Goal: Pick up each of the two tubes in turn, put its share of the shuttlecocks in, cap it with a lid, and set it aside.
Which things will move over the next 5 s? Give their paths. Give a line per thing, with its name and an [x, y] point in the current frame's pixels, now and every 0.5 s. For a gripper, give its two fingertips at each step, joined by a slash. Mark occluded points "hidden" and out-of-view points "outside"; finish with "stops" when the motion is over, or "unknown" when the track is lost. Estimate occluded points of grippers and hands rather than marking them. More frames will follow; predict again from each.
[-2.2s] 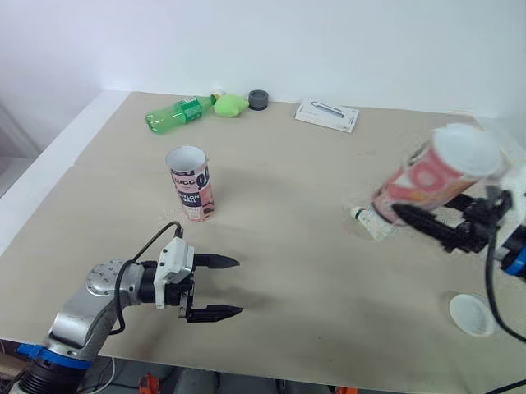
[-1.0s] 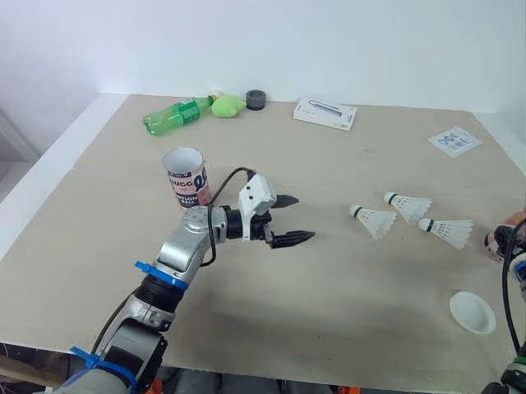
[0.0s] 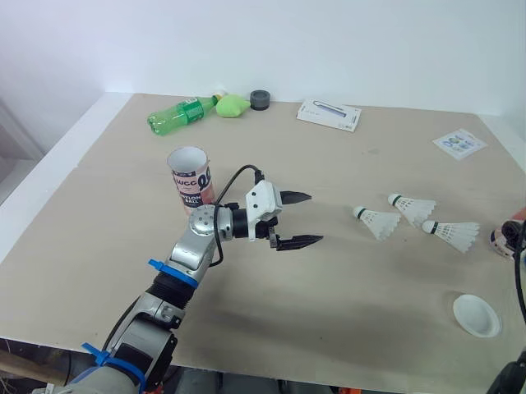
left gripper: [311, 197]/[324, 237] [311, 197]/[324, 237] [311, 197]/[324, 237] [311, 197]/[324, 237] [311, 195]/[322, 234] [289, 197]/[301, 234] [239, 220]/[254, 253] [177, 230]/[203, 250] [160, 214]/[191, 228] [174, 193]/[206, 208] [183, 180]/[216, 195]
right gripper: [516, 210]/[503, 225] [518, 214]/[505, 229] [515, 218]/[501, 233] [510, 222]/[487, 239] [518, 230]/[485, 245] [507, 241]/[470, 249] [405, 233]/[379, 251] [325, 226]/[309, 255] [311, 228]/[296, 257] stops

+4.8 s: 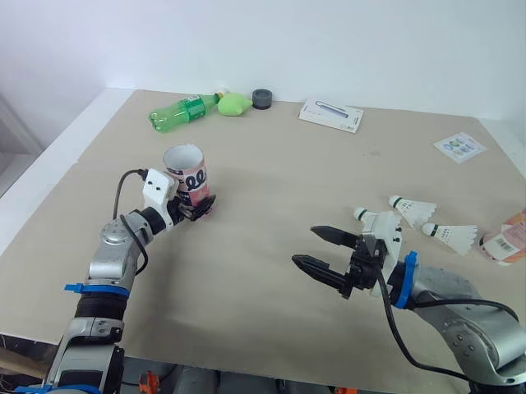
pink tube with dark lettering: [188, 182] [197, 188] [229, 218] [257, 236] [275, 245] [279, 240] [279, 241] [279, 242] [282, 242] [289, 244] [297, 248]
white shuttlecock: [374, 221] [374, 221] [374, 221] [374, 221] [374, 221] [373, 220] [365, 216] [350, 214] [316, 231] hidden hidden
left gripper: [182, 181]/[215, 195] [192, 186]/[219, 204] [234, 218]/[235, 249] [256, 240]/[253, 271] [271, 250]/[267, 281] [275, 246]/[271, 276] [275, 246]/[270, 277] [274, 247]/[269, 278] [277, 248]/[272, 278] [283, 249]/[278, 280] [291, 252]/[287, 283]
right gripper: [310, 228]/[292, 258] [320, 223]/[300, 253] [338, 216]/[318, 245] [394, 223]/[371, 245] [390, 231]/[367, 245] [378, 225]/[356, 233] [363, 224]/[359, 226] [352, 229]/[349, 232] [329, 234]/[325, 246] [373, 223]/[367, 248] [447, 255]/[434, 267]

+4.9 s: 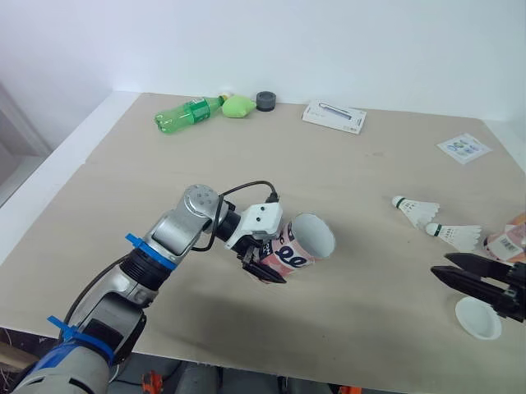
white shuttlecock: [456, 236] [456, 236] [456, 235] [455, 229] [448, 221] [446, 223] [446, 222] [445, 220] [464, 232] [420, 219] [356, 218]
white shuttlecock: [417, 210] [417, 210] [417, 210] [415, 209] [408, 206] stops
white round lid: [478, 318] [478, 318] [478, 318] [477, 316] [471, 309] stops
left gripper: [290, 251]/[286, 282] [296, 254]/[292, 286] [300, 256]/[297, 289] [298, 258]/[295, 291] [296, 259]/[293, 292] [293, 262]/[291, 295] [292, 261]/[290, 294] [292, 261]/[289, 294] [292, 259]/[289, 292] stops
right gripper: [444, 255]/[430, 268] [461, 253]/[452, 259] [473, 250]/[468, 252] [467, 245]/[462, 248] [478, 233]/[475, 236] [468, 230]/[464, 231] [452, 231]/[447, 234] [447, 228]/[444, 229] [469, 241]/[465, 243] [428, 232]/[424, 235] [366, 234]/[364, 237]

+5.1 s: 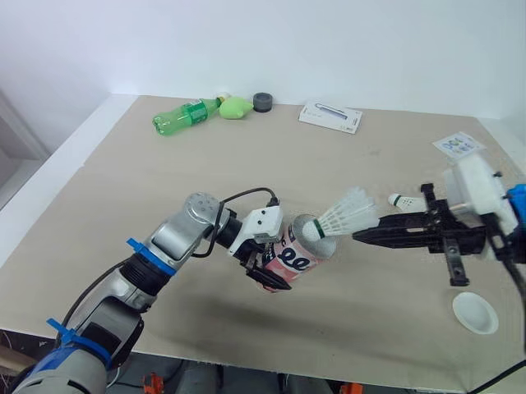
white shuttlecock: [408, 204] [408, 204] [408, 204] [408, 204] [398, 206] [375, 213] [351, 219] [329, 225] [307, 231] stops
right gripper: [354, 234]/[352, 237] [394, 225]/[386, 240] [420, 220]/[407, 238] [416, 216]/[402, 225] [397, 212]/[388, 218] [378, 222]/[371, 227] [359, 231]/[354, 236] [338, 234]/[337, 243] [315, 226]/[319, 247] [325, 225]/[328, 238] [327, 229]/[328, 236]

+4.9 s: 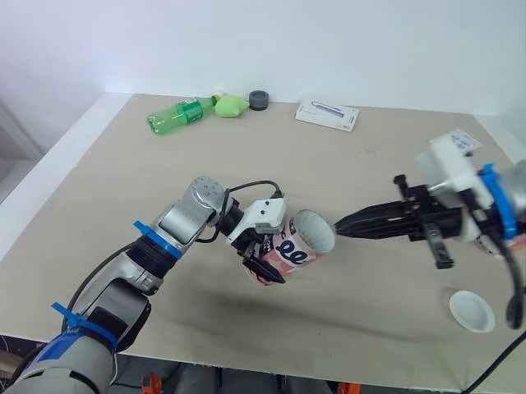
pink tube with dark lettering: [295, 245] [296, 245] [297, 245] [302, 244] [307, 242] [310, 244] [310, 243] [311, 243] [311, 246] [311, 249] [311, 250]
left gripper: [290, 250]/[285, 282] [291, 250]/[286, 282] [292, 250]/[288, 282] [297, 249]/[294, 281] [303, 247]/[300, 279] [310, 247]/[310, 280] [313, 244]/[315, 277] [314, 243]/[317, 277] [314, 246]/[318, 280] [316, 250]/[319, 284] [315, 250]/[318, 285]
right gripper: [334, 225]/[334, 231] [310, 238]/[312, 244] [302, 236]/[306, 243] [325, 223]/[328, 230] [349, 210]/[350, 217] [370, 221]/[369, 227] [380, 242]/[378, 246] [404, 256]/[398, 265] [457, 272]/[445, 294] [490, 280]/[479, 310] [479, 286]/[472, 307]

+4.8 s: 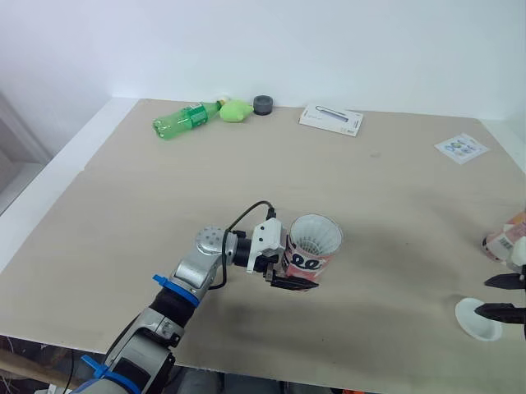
white round lid: [478, 318] [475, 316] [456, 297] [425, 268] [391, 241] [348, 226] [337, 226] [328, 222] [324, 220] [325, 221] [327, 223]
right gripper: [483, 283]/[474, 310] [474, 291]/[469, 303] [450, 276]/[448, 282] [416, 244]/[415, 251] [377, 216]/[378, 223] [327, 206]/[331, 211] [313, 210]/[317, 215] [307, 204]/[310, 209] [301, 200]/[307, 207] [299, 201]/[308, 213] [296, 201]/[310, 219]

